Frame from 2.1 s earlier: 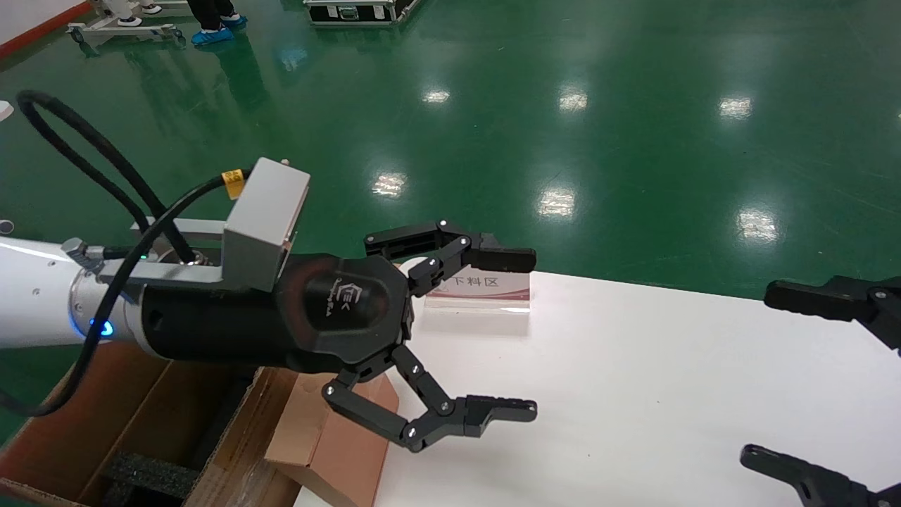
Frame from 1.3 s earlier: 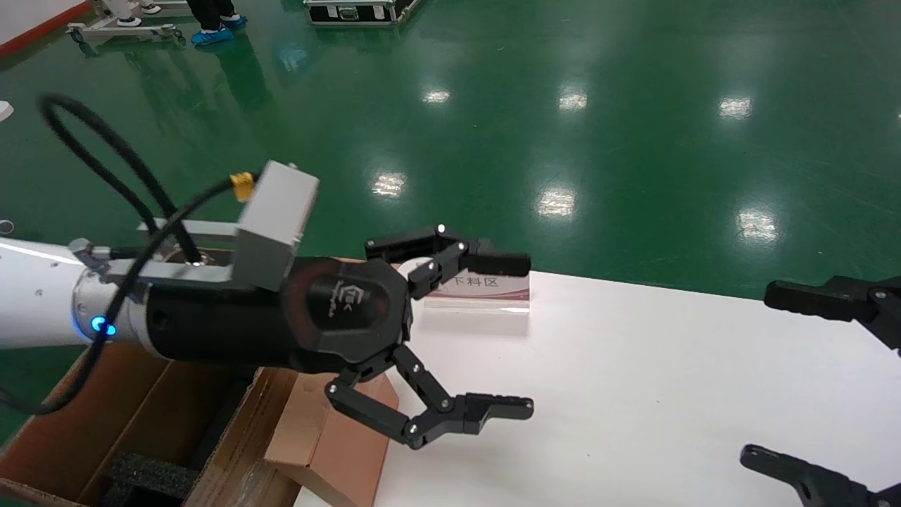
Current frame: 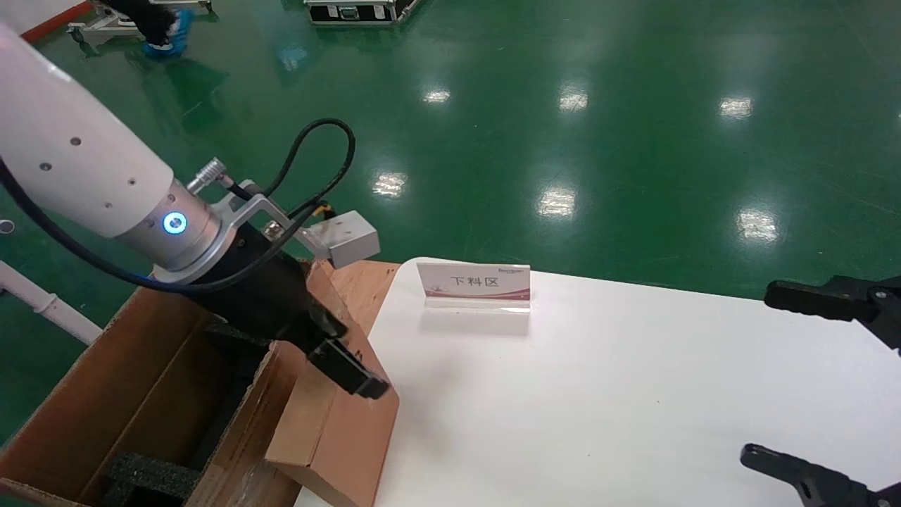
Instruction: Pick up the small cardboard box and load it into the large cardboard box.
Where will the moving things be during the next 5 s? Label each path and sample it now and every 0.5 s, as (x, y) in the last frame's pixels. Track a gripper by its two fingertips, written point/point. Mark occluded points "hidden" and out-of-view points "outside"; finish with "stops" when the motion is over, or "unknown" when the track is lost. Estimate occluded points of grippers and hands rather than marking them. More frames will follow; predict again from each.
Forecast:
small cardboard box: (334, 401) (334, 401) (333, 401) (332, 401) (330, 401) (327, 403) (327, 404) (315, 291) (230, 233) (125, 263) (108, 332)
robot's left gripper: (394, 403)/(370, 349) (341, 425)/(309, 375) (336, 438)/(302, 389) (339, 435)/(306, 389) (340, 432)/(307, 387) (339, 430)/(311, 392) (337, 413)/(322, 394) (337, 286)/(331, 278) (245, 188)/(239, 180) (132, 257)/(126, 250) (123, 316)/(116, 310)
robot's right gripper: (861, 479)/(874, 324) (861, 479)/(874, 324) (861, 479)/(874, 324) (861, 479)/(874, 323) (861, 478)/(874, 323) (853, 467)/(865, 328) (833, 431)/(842, 346) (824, 398)/(828, 369) stops

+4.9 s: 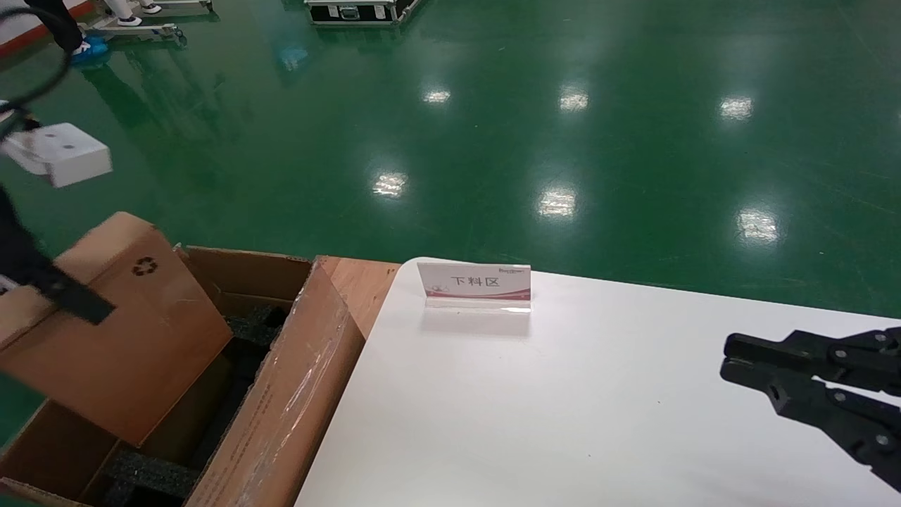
small cardboard box: (106, 330) (115, 342) (117, 350) (119, 357) (122, 361) (139, 370) (131, 375) (125, 377) (130, 392) (135, 397) (161, 408)
robot's left gripper: (121, 310)/(114, 304) (121, 332)/(114, 327) (114, 352)/(108, 348) (122, 352)/(116, 349) (131, 343)/(125, 340) (142, 354)/(136, 351) (133, 356)/(127, 352) (128, 356)/(123, 352) (127, 379)/(121, 376) (128, 383)/(118, 378) (139, 382)/(114, 368)
robot's right gripper: (824, 389)/(826, 377) (826, 408)/(832, 361) (841, 447)/(852, 337) (858, 474)/(871, 325) stops

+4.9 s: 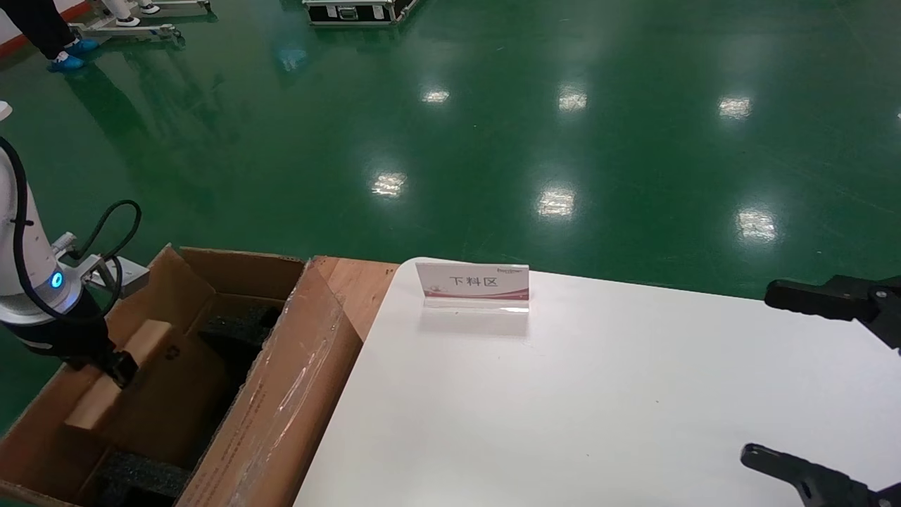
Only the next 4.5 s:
small cardboard box: (151, 403) (200, 430) stops
robot's left gripper: (133, 385)/(111, 373) (205, 327)/(174, 301) (294, 257)/(261, 216) (372, 292)/(347, 245) (459, 349)/(443, 290) (532, 400)/(525, 316) (548, 427)/(552, 302) (536, 430)/(542, 292) stops

